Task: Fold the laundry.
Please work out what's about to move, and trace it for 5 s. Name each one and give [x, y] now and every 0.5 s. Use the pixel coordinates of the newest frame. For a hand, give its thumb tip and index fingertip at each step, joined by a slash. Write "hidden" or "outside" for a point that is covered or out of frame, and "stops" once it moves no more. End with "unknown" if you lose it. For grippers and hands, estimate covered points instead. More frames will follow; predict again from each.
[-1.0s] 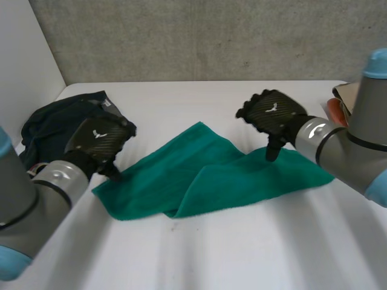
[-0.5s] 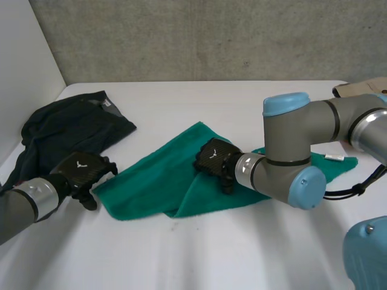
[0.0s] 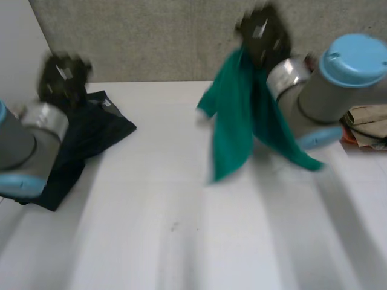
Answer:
green towel: [251, 114] [237, 94] [217, 118] [197, 143] [193, 102] [184, 113] [181, 143] [182, 145] [186, 142] [197, 132] [203, 77]
left robot hand: [79, 103]/[89, 69] [116, 127]/[133, 85] [117, 136]/[127, 107] [118, 145]/[121, 130] [109, 86]/[112, 74] [117, 118]/[121, 104] [107, 163]/[119, 137] [99, 188]/[112, 158] [101, 177]/[111, 160] [61, 124]/[70, 112] [64, 34]/[70, 22]
right robot hand: [255, 63]/[243, 45] [249, 82]/[235, 62] [251, 98]/[237, 79] [254, 115]/[238, 95] [276, 55]/[266, 37] [273, 100]/[262, 82] [266, 162]/[254, 145] [266, 170]/[254, 152] [266, 172]/[254, 155] [310, 134]/[291, 117] [321, 45]/[312, 27]

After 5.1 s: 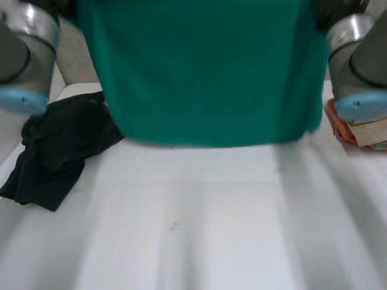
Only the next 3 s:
green towel: [204, 63] [195, 89] [206, 138] [209, 138] [208, 142] [208, 149] [207, 155]
left robot hand: [68, 15]/[73, 3] [94, 118]/[103, 103] [103, 154]/[108, 139] [100, 147]/[103, 134] [97, 159]/[101, 145] [91, 177]/[97, 164] [86, 192]/[94, 178]
right robot hand: [322, 25]/[316, 7] [294, 114]/[282, 98] [295, 166]/[286, 146] [306, 174]/[297, 151] [316, 181]/[304, 160] [328, 185]/[315, 168] [337, 189]/[323, 175]

